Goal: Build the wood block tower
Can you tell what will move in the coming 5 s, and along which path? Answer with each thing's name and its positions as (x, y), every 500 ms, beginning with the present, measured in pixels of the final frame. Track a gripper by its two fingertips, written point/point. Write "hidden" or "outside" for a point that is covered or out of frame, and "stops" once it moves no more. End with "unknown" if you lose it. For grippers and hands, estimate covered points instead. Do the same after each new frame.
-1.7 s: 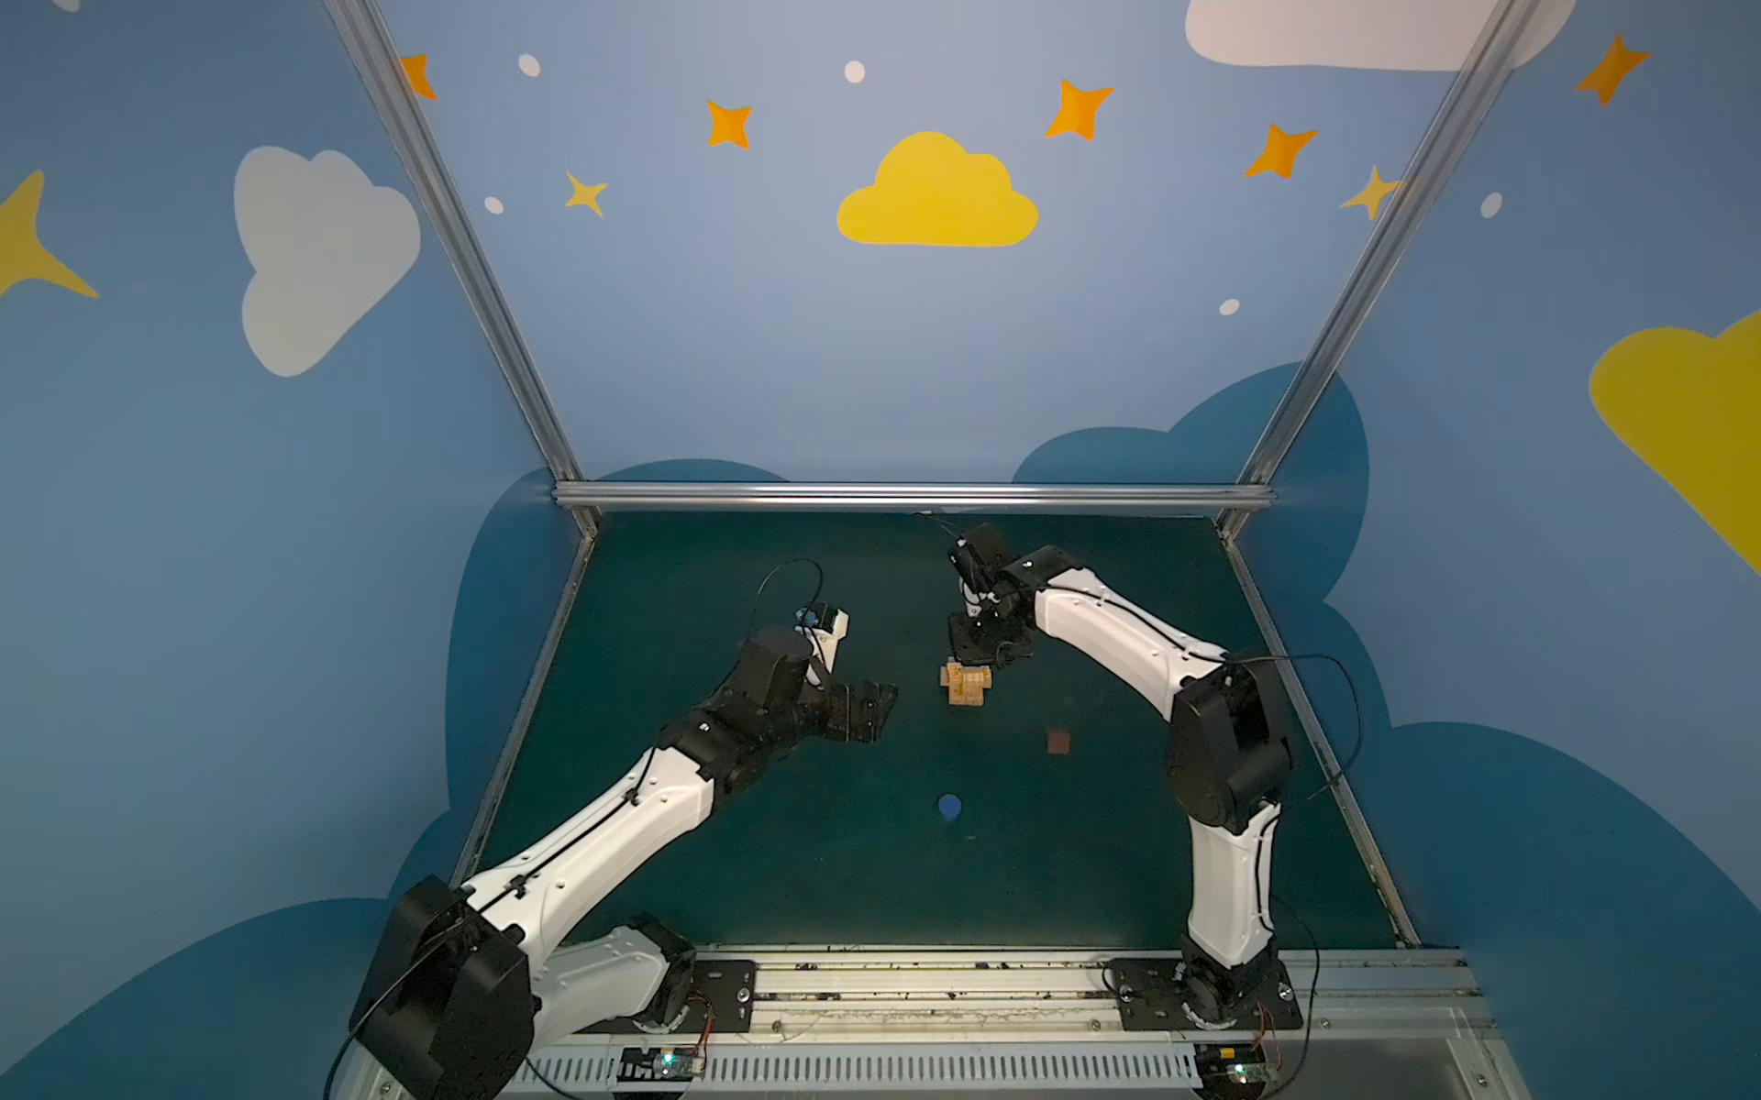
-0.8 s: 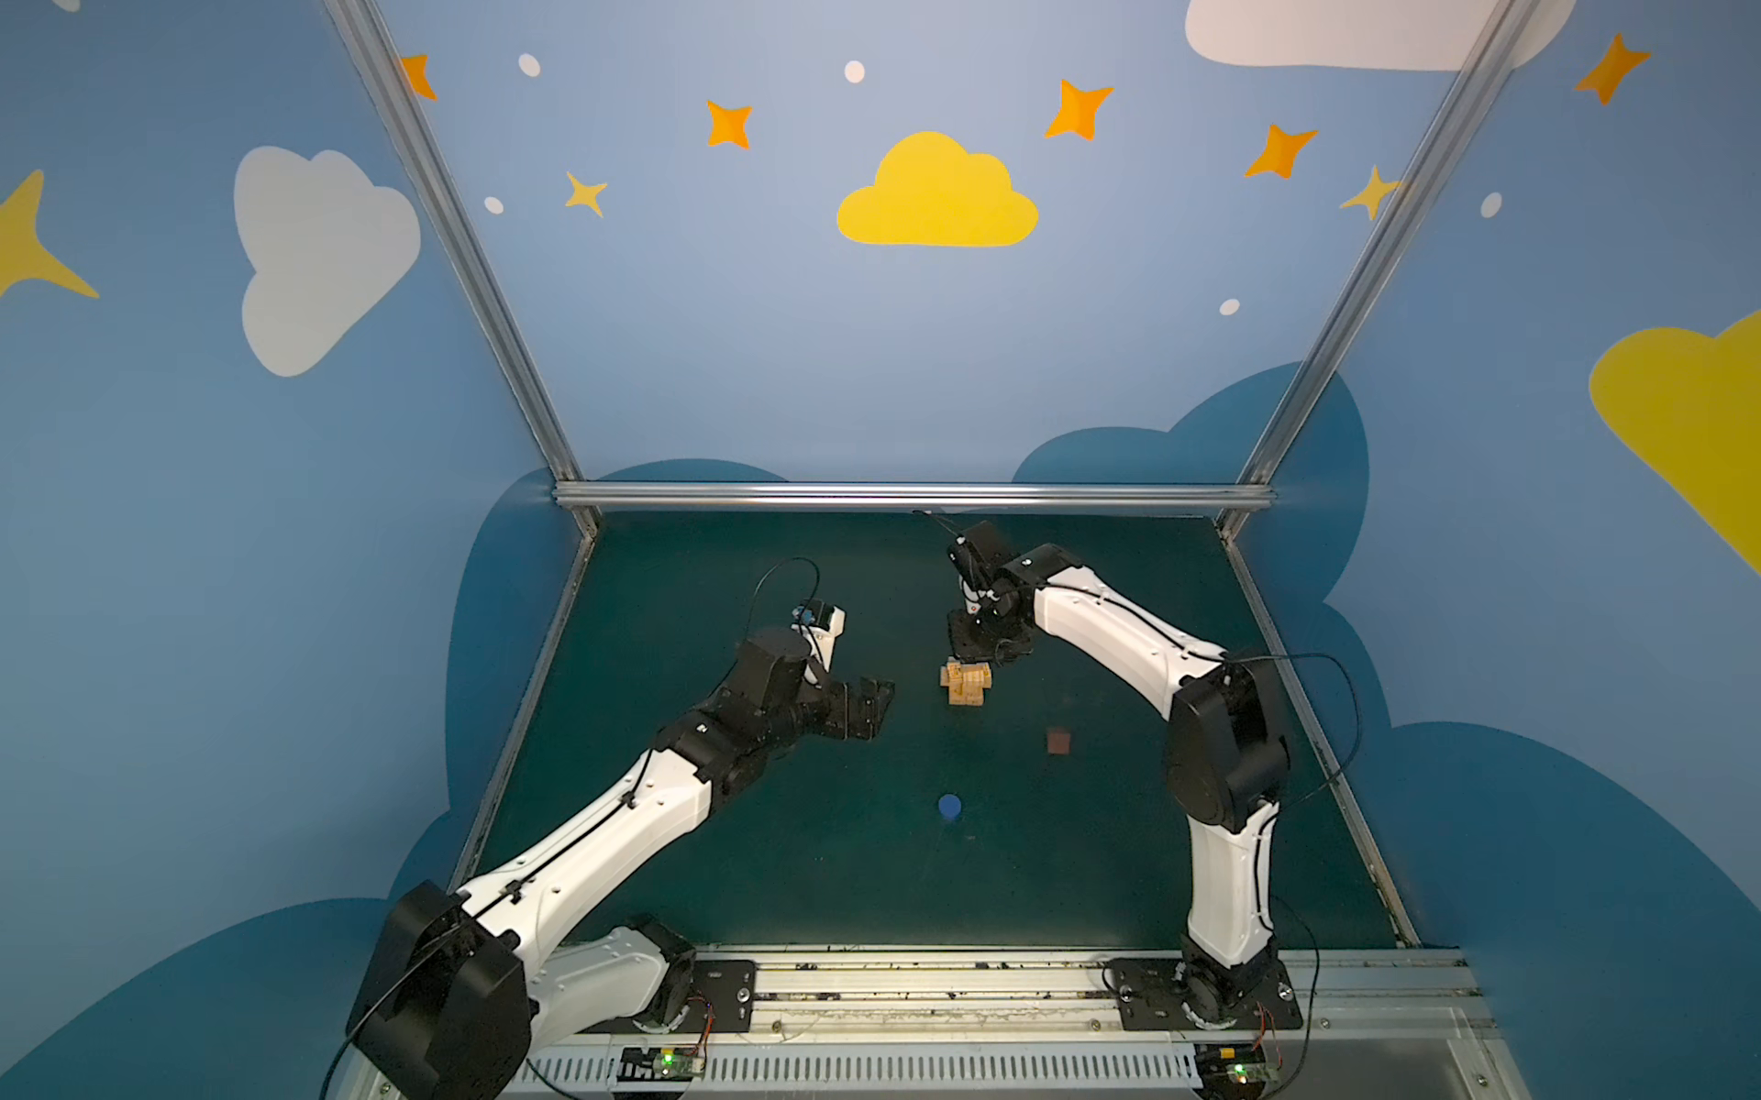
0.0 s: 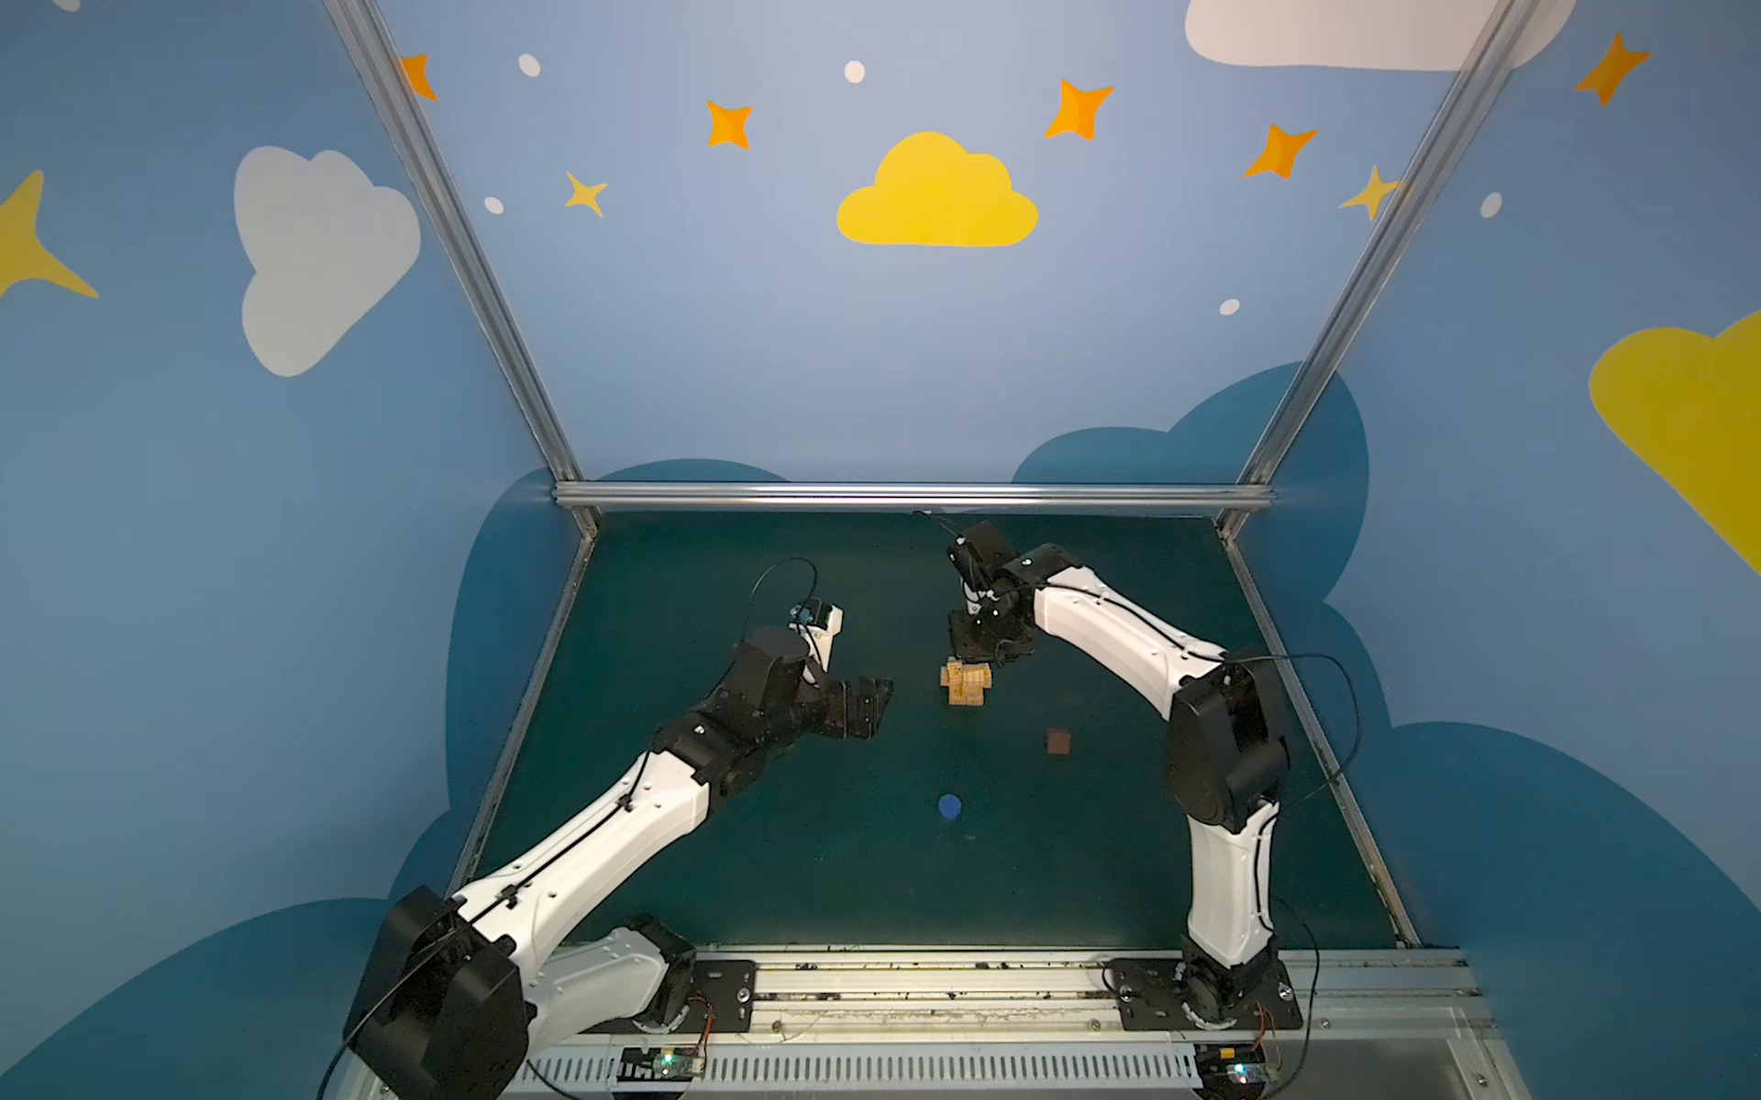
left gripper: (878, 729)/(891, 685) (876, 729)/(891, 685) (866, 738)/(885, 692) (851, 753)/(873, 705) (839, 784)/(869, 735) (836, 824)/(875, 780) (838, 842)/(879, 804) (834, 855)/(872, 820) stops
right gripper: (955, 657)/(993, 660) (957, 655)/(995, 658) (964, 672)/(1002, 673) (974, 701)/(1012, 699) (990, 730)/(1028, 725) (998, 771)/(1036, 761) (979, 819)/(1015, 805) (953, 828)/(989, 811) (945, 827)/(981, 811) stops

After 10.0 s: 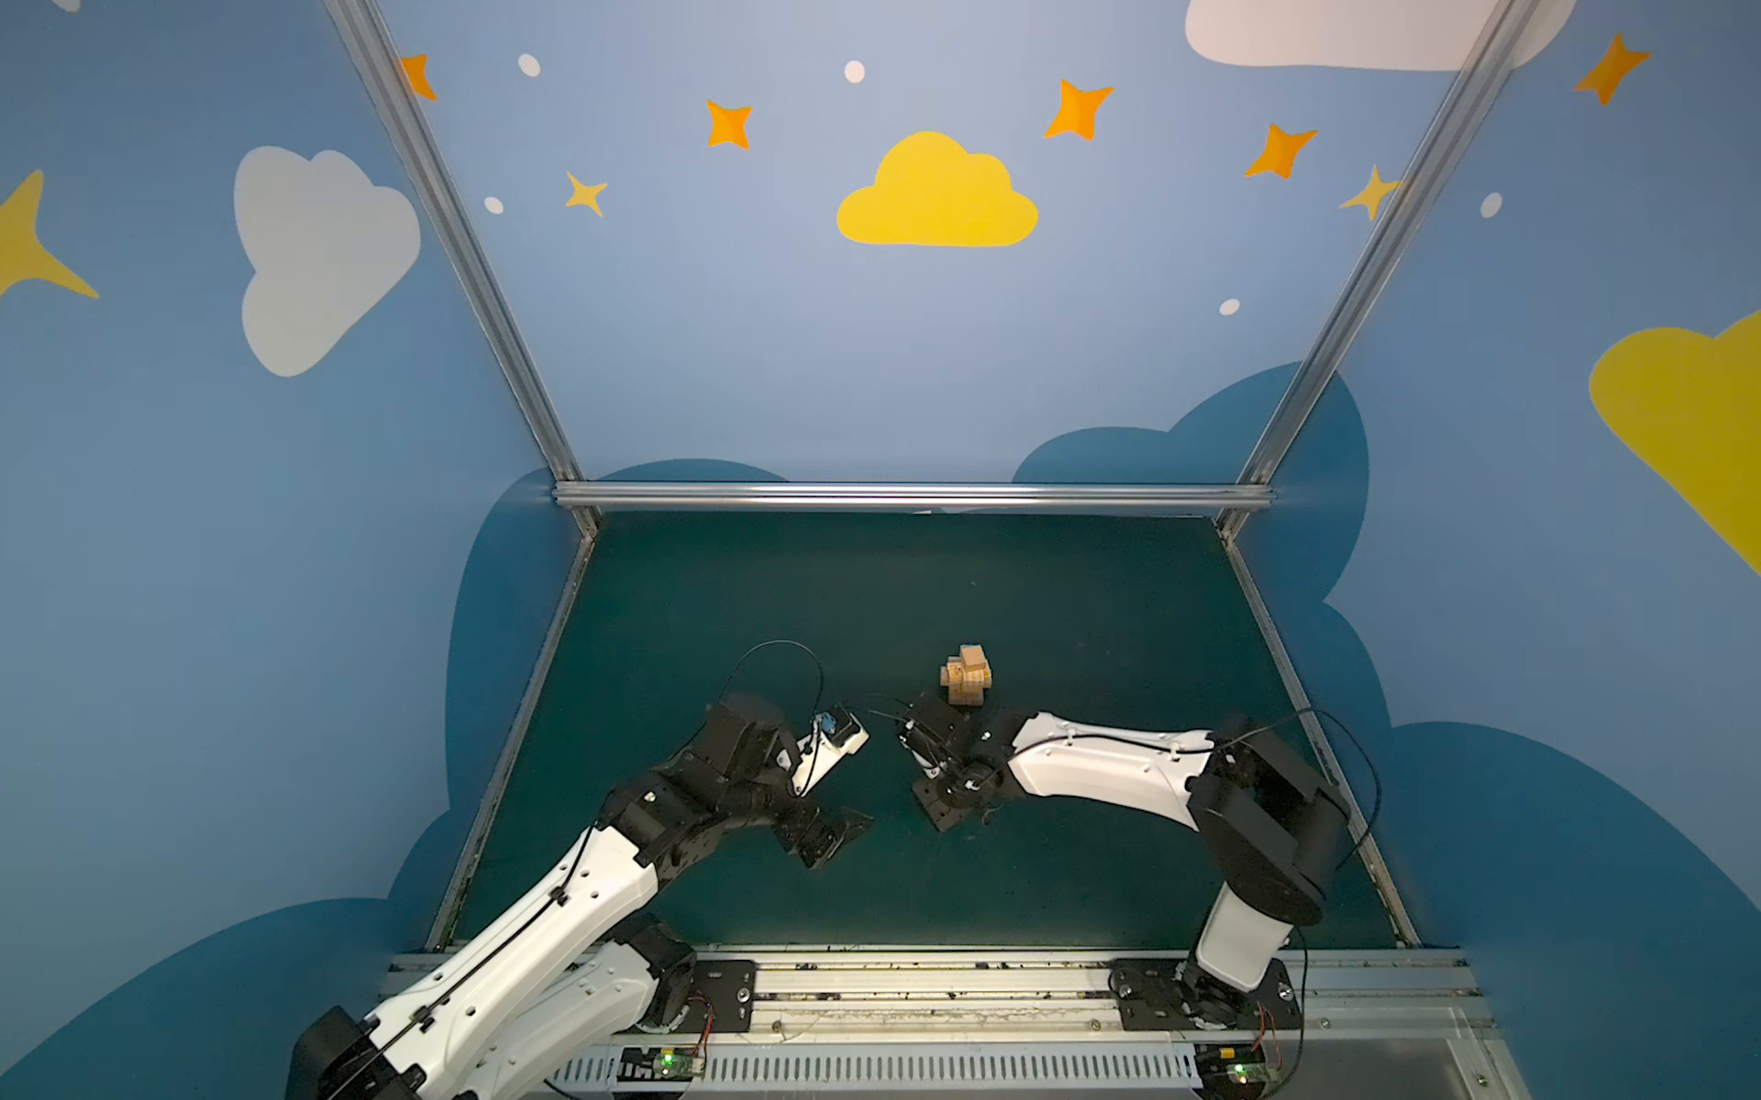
left gripper: (834, 855)/(870, 822) (834, 855)/(870, 822) (834, 855)/(870, 822) (836, 842)/(871, 806) (852, 800)/(884, 758) (868, 767)/(896, 723) stops
right gripper: (933, 819)/(969, 803) (935, 817)/(964, 803) (935, 817)/(963, 803) (941, 784)/(969, 772) (951, 721)/(979, 711) (956, 673)/(984, 665) (958, 667)/(985, 659) stops

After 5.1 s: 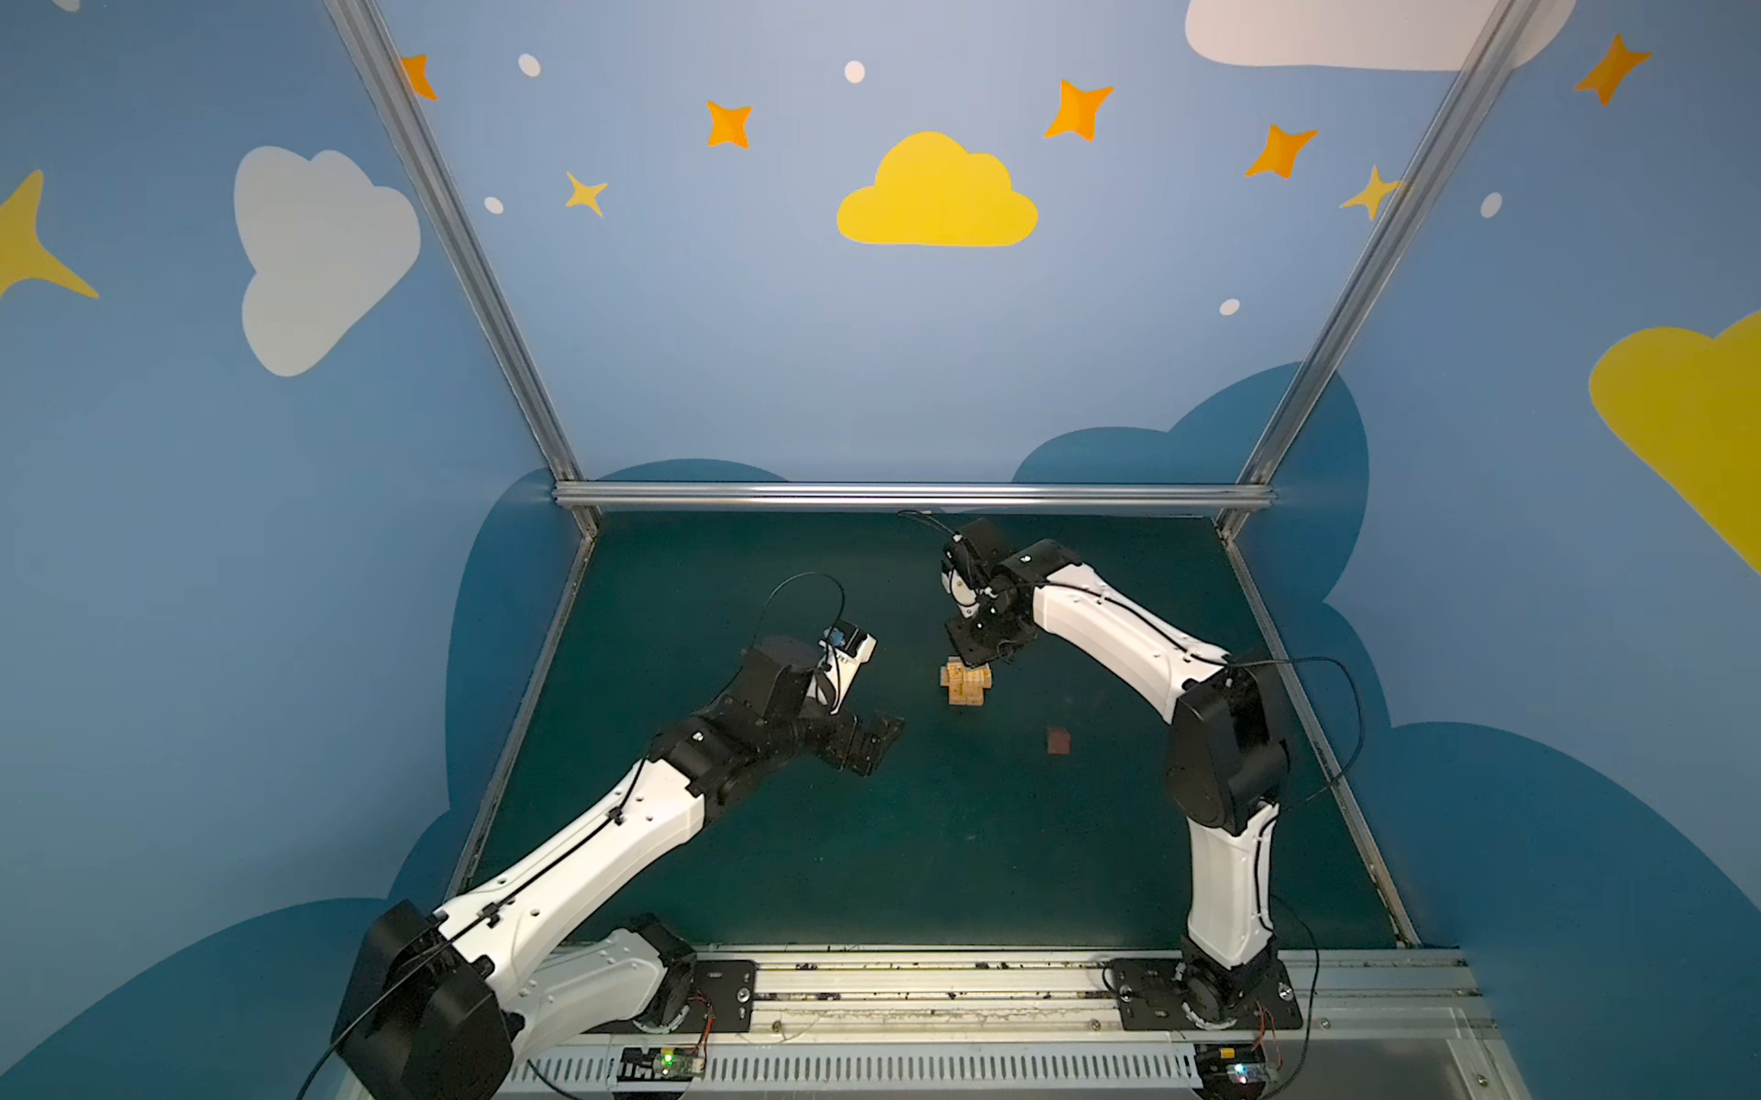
left gripper: (878, 767)/(905, 723) (878, 765)/(905, 721) (886, 786)/(917, 746) (895, 812)/(930, 782) stops
right gripper: (960, 660)/(991, 652) (965, 651)/(1002, 640) (1032, 670)/(1070, 665) (1050, 713)/(1088, 712) (1042, 734)/(1080, 734) stops

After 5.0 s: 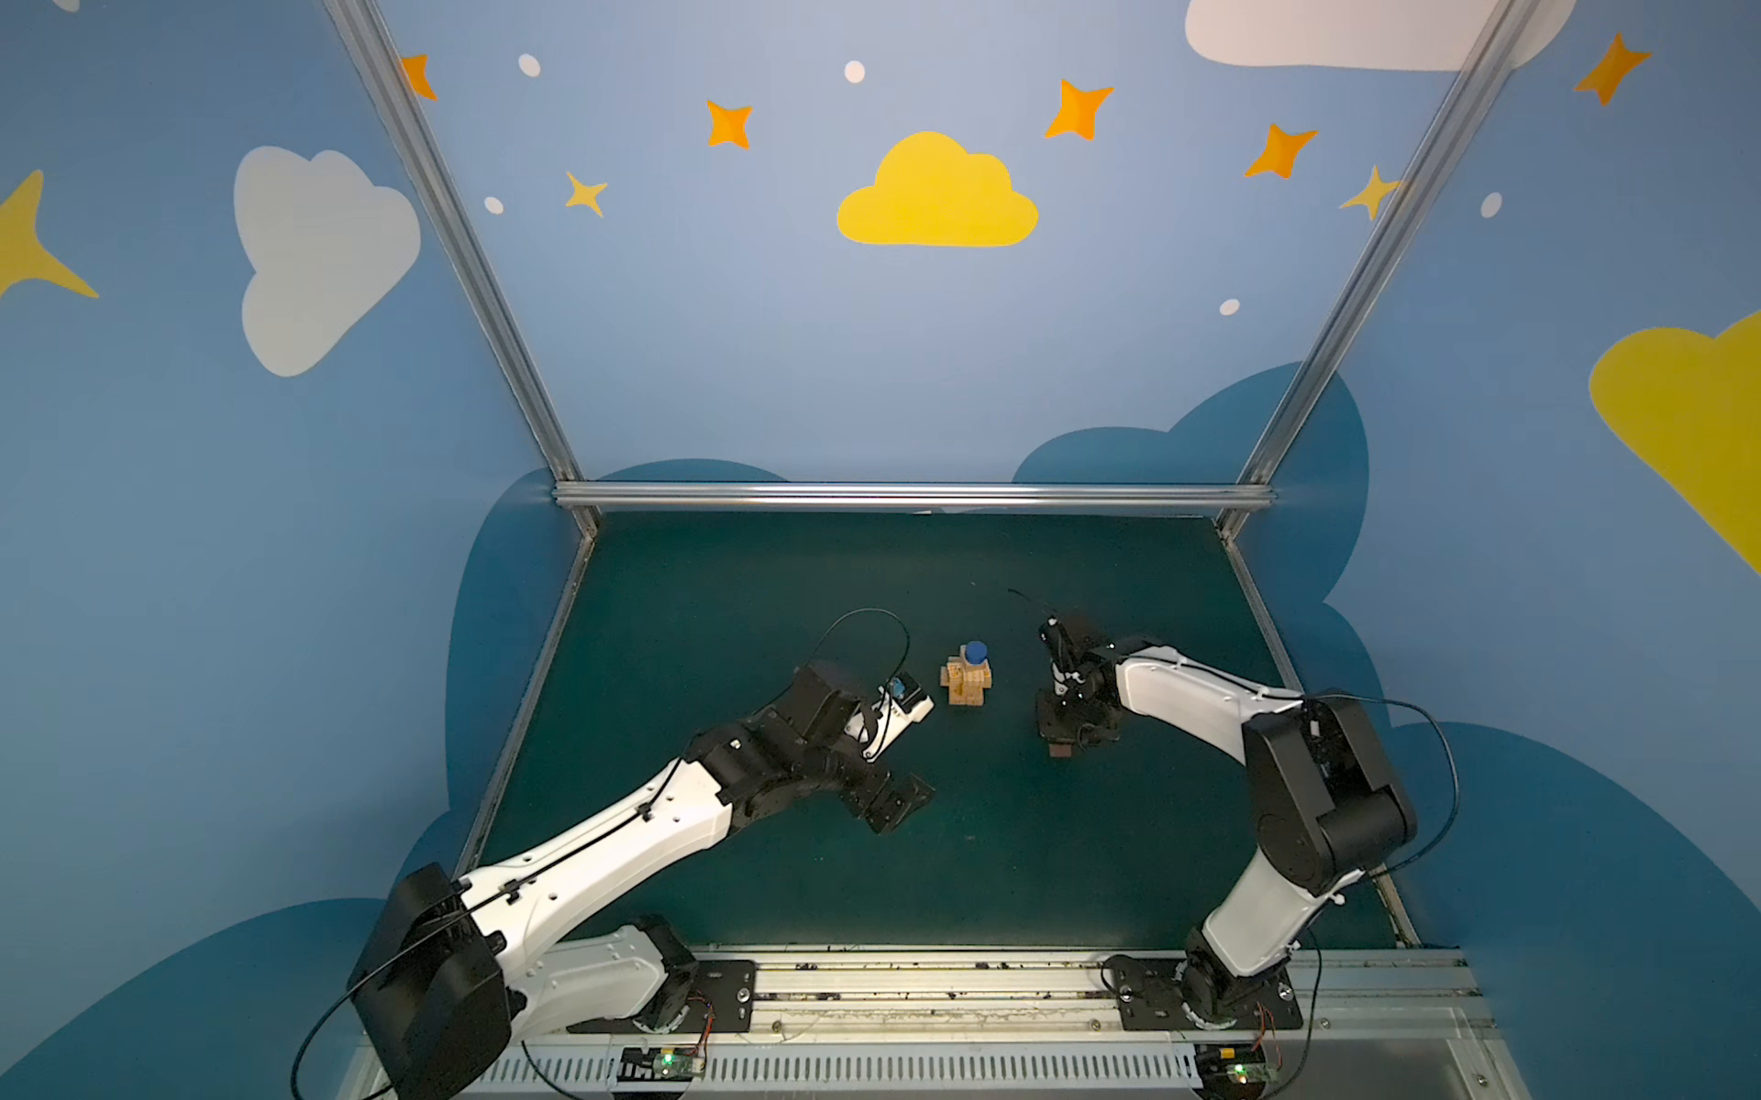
dark brown block: (1059, 745) (1036, 713) (1012, 680) (988, 653) stops
left gripper: (897, 822)/(933, 792) (890, 816)/(926, 780) (883, 810)/(919, 768) (878, 806)/(914, 759) (878, 806)/(914, 759) (878, 806)/(914, 759) (878, 806)/(914, 759) (878, 806)/(914, 759) (877, 805)/(912, 755) (862, 793)/(892, 738) (848, 781)/(872, 720)
right gripper: (1046, 742)/(1073, 742) (1021, 712)/(1050, 711) (996, 682)/(1026, 680) (972, 656)/(1002, 653) (960, 654)/(991, 652) (960, 647)/(993, 647) (960, 646)/(993, 646) (960, 646)/(993, 646) (960, 646)/(994, 646) (957, 639)/(998, 639) (955, 632)/(1001, 632)

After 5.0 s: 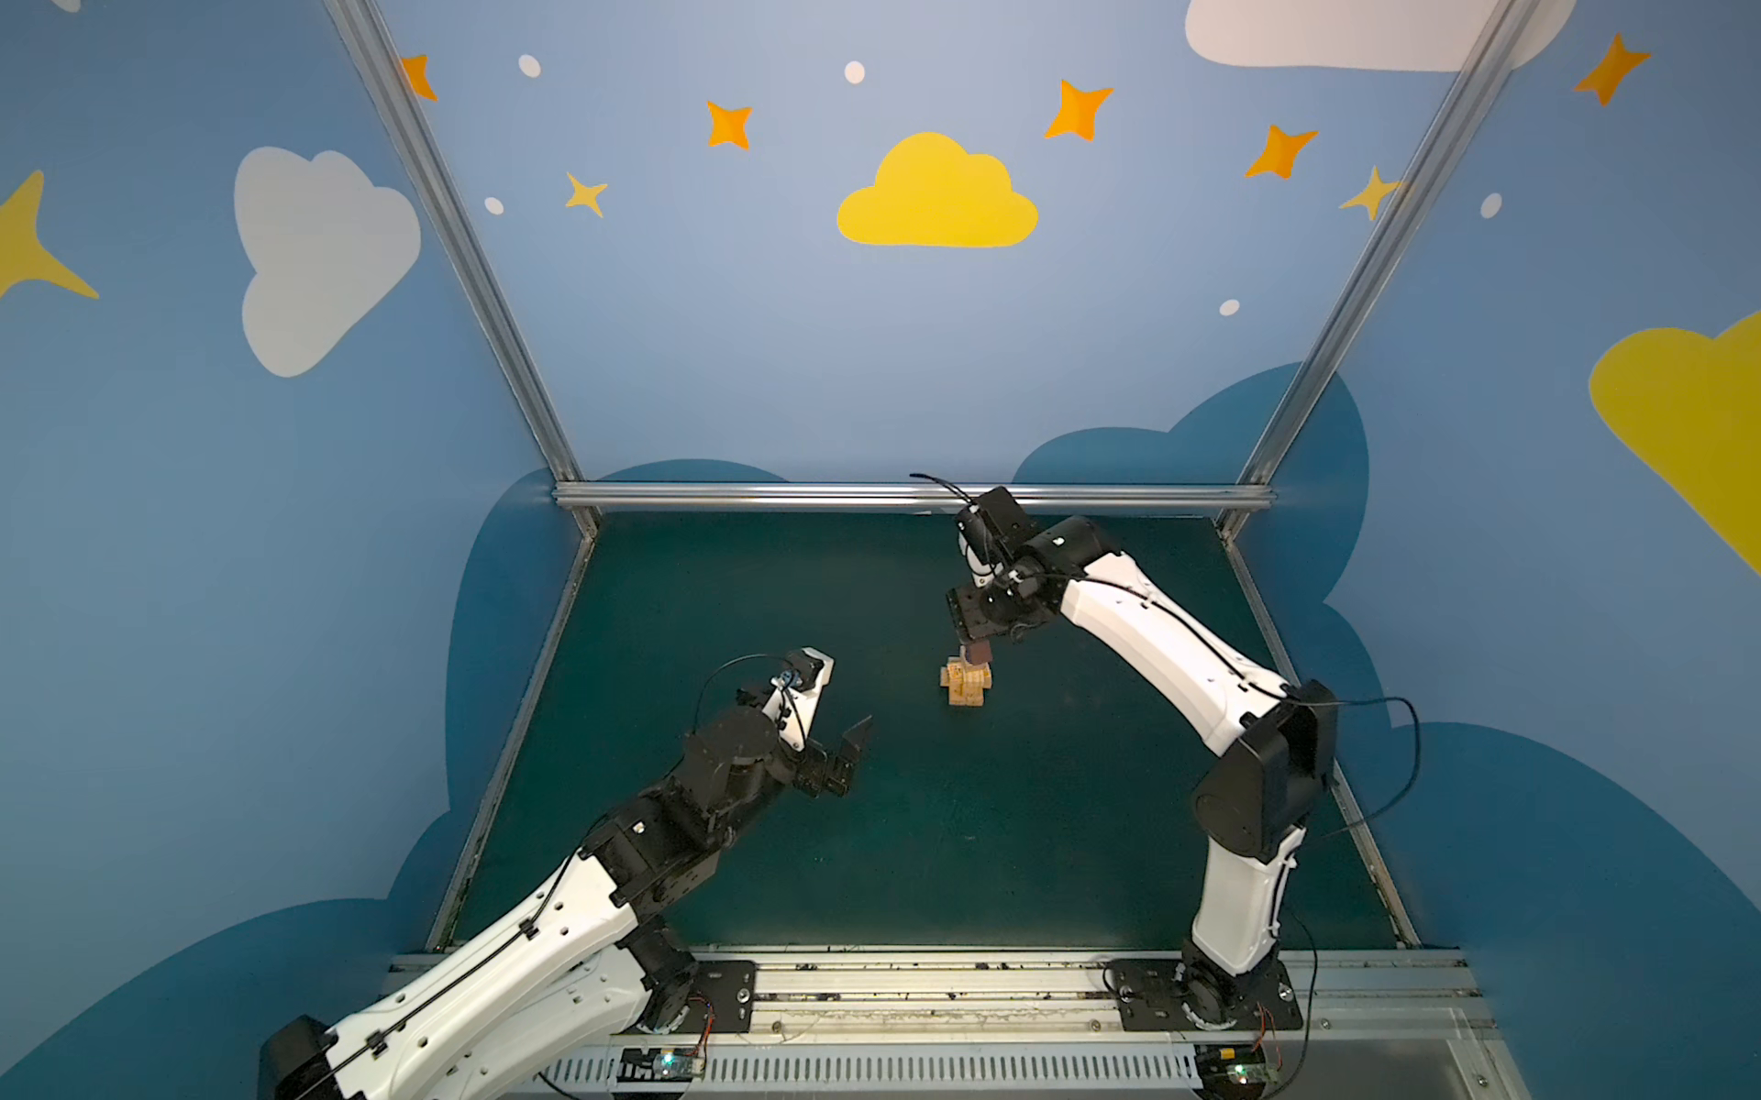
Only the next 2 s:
left gripper: (848, 781)/(872, 720) (760, 671)/(738, 616) (721, 720)/(611, 731) (735, 718)/(718, 682) (740, 698)/(724, 665)
right gripper: (955, 632)/(1001, 632) (1062, 665)/(1065, 621) (1112, 737)/(1128, 715) (1117, 718)/(1120, 682) (1117, 707)/(1125, 674)

